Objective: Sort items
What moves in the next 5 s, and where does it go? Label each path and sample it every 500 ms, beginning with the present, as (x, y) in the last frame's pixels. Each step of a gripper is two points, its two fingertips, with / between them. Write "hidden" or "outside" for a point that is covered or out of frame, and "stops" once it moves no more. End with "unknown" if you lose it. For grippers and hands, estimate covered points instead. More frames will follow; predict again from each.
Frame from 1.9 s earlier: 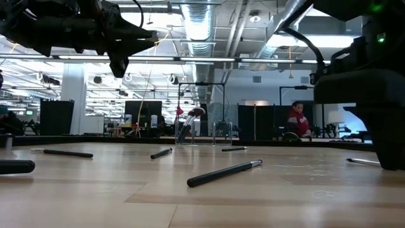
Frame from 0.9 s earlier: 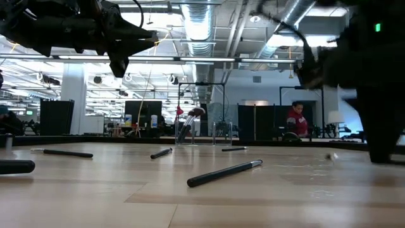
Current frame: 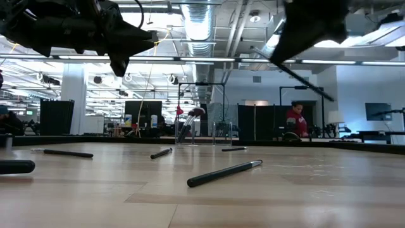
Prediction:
black makeup brush with silver ferrule: (292, 74) (234, 79) (205, 70) (218, 77) (223, 92) (225, 103) (226, 106) (220, 122) (219, 127) stops
robot's left gripper: (153, 44)/(152, 37) (156, 50)/(155, 44) (153, 50)/(151, 43) (149, 54)/(147, 48) (152, 59)/(151, 53) (154, 65)/(154, 61) (154, 65)/(154, 61) (154, 65)/(154, 61) (154, 65)/(154, 60) (155, 62)/(155, 57) (151, 71)/(151, 65)
robot's right gripper: (272, 63)/(272, 63) (219, 65)/(219, 65) (196, 59)/(196, 59) (217, 71)/(217, 71) (220, 87)/(220, 87) (223, 95)/(223, 95) (223, 98)/(223, 98) (222, 101)/(223, 102) (221, 104)/(223, 105) (236, 120)/(238, 121) (237, 106)/(239, 108)

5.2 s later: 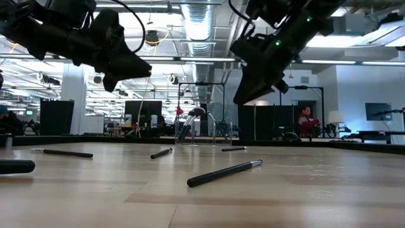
slim black makeup brush: (161, 153) (161, 153) (161, 153) (161, 153) (161, 153) (151, 153) (139, 152) (126, 151) (113, 150) (100, 149) (95, 149)
robot's left gripper: (151, 75)/(151, 70) (166, 99)/(167, 95) (171, 95)/(175, 94) (179, 101)/(184, 99) (155, 131)/(165, 129) (158, 146)/(169, 143) (153, 150)/(160, 150) (126, 145)/(126, 146) (126, 145)/(126, 145) (124, 134)/(124, 136) (105, 153)/(105, 156)
robot's right gripper: (234, 103)/(237, 104) (236, 103)/(239, 104) (251, 72)/(253, 72) (264, 66)/(266, 66) (259, 57)/(261, 57) stops

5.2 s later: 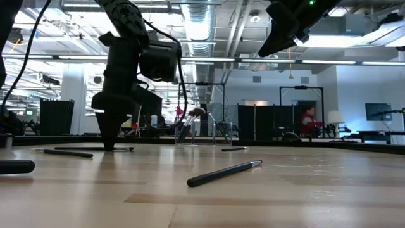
slim black makeup brush: (94, 149) (124, 126) (155, 82) (164, 52) (165, 43) (169, 34) (174, 37) (180, 41) (177, 45) (175, 49) (175, 52)
robot's left gripper: (107, 155)/(107, 156) (128, 132)/(128, 132) (173, 66)/(173, 66) (164, 38)/(164, 38) (164, 36)/(164, 35) (168, 23)/(168, 22) (180, 31)/(180, 30) (179, 26)/(179, 25) (176, 33)/(176, 33) (176, 33)/(176, 32) (177, 43)/(176, 41)
robot's right gripper: (259, 55)/(261, 56) (259, 57)/(261, 57) (217, 61)/(219, 62) (172, 44)/(175, 50) (167, 35)/(171, 46) (166, 26)/(169, 36) (166, 31)/(168, 39) (167, 37)/(167, 45) (167, 37)/(167, 45) (169, 47)/(169, 50) (170, 52)/(170, 53)

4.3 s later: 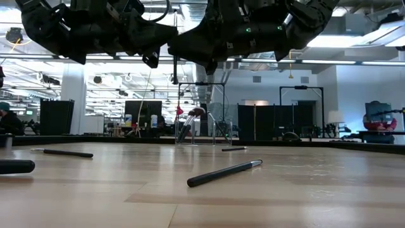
slim black makeup brush: (175, 47) (175, 51) (183, 66) (199, 90) (208, 102) (218, 115) (223, 124) (221, 127) stops
robot's left gripper: (176, 33)/(176, 32) (176, 36)/(176, 35) (177, 55)/(175, 50) (167, 41)/(165, 36) (171, 45)/(169, 39) (171, 39)/(169, 33) (171, 39)/(169, 33) (171, 38)/(169, 32) (171, 38)/(169, 32) (170, 42)/(168, 36) (170, 47)/(167, 42)
robot's right gripper: (168, 43)/(168, 49) (169, 49)/(169, 51) (173, 63)/(174, 64) (203, 94)/(203, 95) (217, 99)/(218, 99) (218, 108)/(218, 108) (219, 115)/(220, 115) (220, 118)/(222, 119) (222, 118)/(224, 119) (240, 126)/(242, 127) (251, 126)/(254, 128)

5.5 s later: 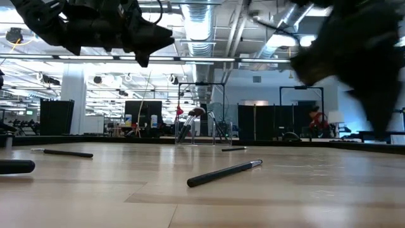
robot's left gripper: (174, 40)/(172, 34) (175, 35)/(173, 29) (175, 33)/(173, 26) stops
robot's right gripper: (380, 137)/(384, 141) outside outside outside outside outside outside outside outside (345, 121)/(346, 121) (250, 100)/(250, 100)

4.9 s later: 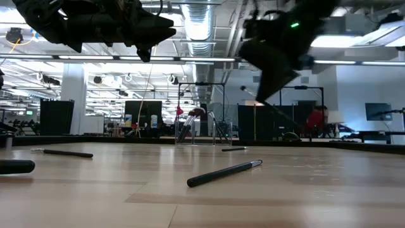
black makeup brush with small dark tip: (271, 107) (227, 101) (221, 129) (218, 146) (218, 146) (218, 146) (218, 146) (218, 146) (218, 146) (221, 140) (226, 132)
robot's left gripper: (175, 31)/(173, 24) (175, 37)/(173, 31) (174, 47)/(173, 42) (174, 48)/(173, 43) (174, 48)/(173, 43) (174, 50)/(173, 45) stops
robot's right gripper: (259, 101)/(259, 101) (212, 85)/(212, 85) (218, 100)/(218, 100) (217, 121)/(218, 121) (218, 137)/(219, 136) (216, 136)/(218, 136) (225, 137)/(226, 137) (231, 146)/(231, 146) (234, 148)/(235, 148) (237, 145)/(237, 145) (239, 125)/(239, 125)

